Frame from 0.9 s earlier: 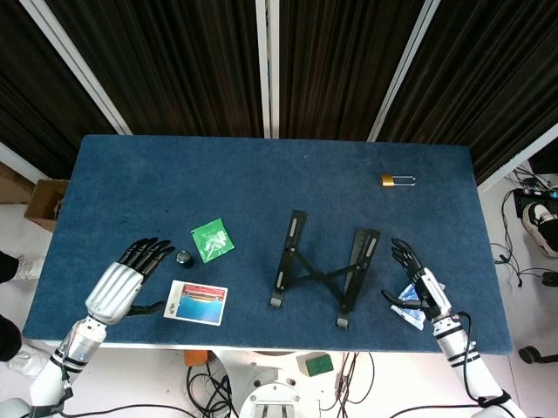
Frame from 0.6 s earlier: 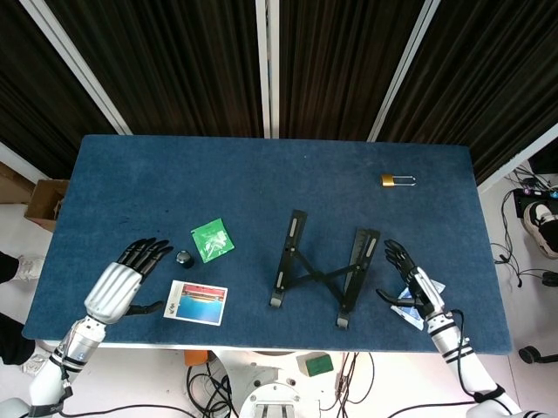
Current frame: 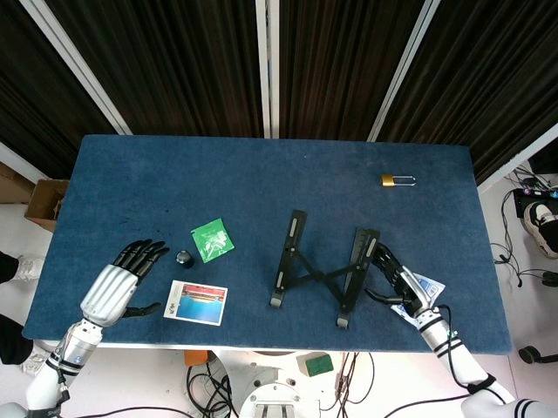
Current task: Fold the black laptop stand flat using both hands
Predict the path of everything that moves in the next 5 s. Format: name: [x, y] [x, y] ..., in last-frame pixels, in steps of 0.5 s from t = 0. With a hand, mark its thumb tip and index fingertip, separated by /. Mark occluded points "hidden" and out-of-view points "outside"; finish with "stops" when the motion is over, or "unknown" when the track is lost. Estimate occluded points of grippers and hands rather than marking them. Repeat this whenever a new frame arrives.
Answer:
black folding laptop stand: [323, 270] [316, 273] [317, 277] [317, 277] [317, 277] [317, 277] [317, 277] [315, 278] [308, 279] stops
left robot hand: [160, 305]/[169, 249] [161, 306]/[170, 250] [165, 305]/[174, 250] [169, 304]/[176, 247] [198, 299]/[208, 242] [244, 293]/[258, 239] [273, 297]/[284, 250] [277, 297]/[286, 253] [272, 296]/[280, 253] [245, 288]/[259, 235] [232, 277]/[250, 226]
right robot hand: [365, 290]/[374, 245] [344, 298]/[342, 253] [350, 301]/[344, 268] [389, 291]/[391, 245] [391, 293]/[396, 243] [368, 304]/[374, 253] [365, 304]/[370, 254] [367, 304]/[370, 253] [378, 301]/[382, 249] [390, 296]/[397, 241] [377, 306]/[382, 244]

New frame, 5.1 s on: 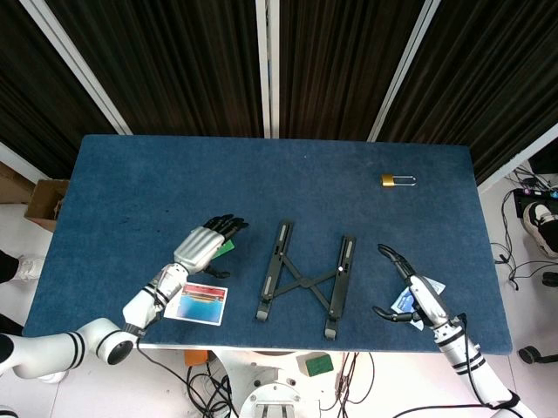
black folding laptop stand: [306, 280] [306, 280] [306, 280] [306, 280] [305, 276] [303, 273] [302, 273] [302, 273] [297, 267] [293, 259] [293, 262]
left robot hand: [230, 274]/[248, 225] [252, 257]/[278, 215] [270, 253]/[295, 210] [272, 251]/[295, 208] [276, 252]/[300, 213] [279, 257]/[302, 217] [256, 247]/[276, 199] [213, 244]/[221, 188] [198, 248]/[203, 191] [192, 248]/[196, 191] [159, 245]/[158, 187]
right robot hand: [373, 308]/[378, 246] [358, 303]/[349, 279] [353, 302]/[343, 279] [349, 299]/[339, 274] [340, 294]/[328, 270] [328, 291]/[315, 268] [325, 298]/[295, 262] [310, 293]/[281, 262] [296, 286]/[269, 260] [291, 277]/[272, 254] [310, 280]/[276, 243]

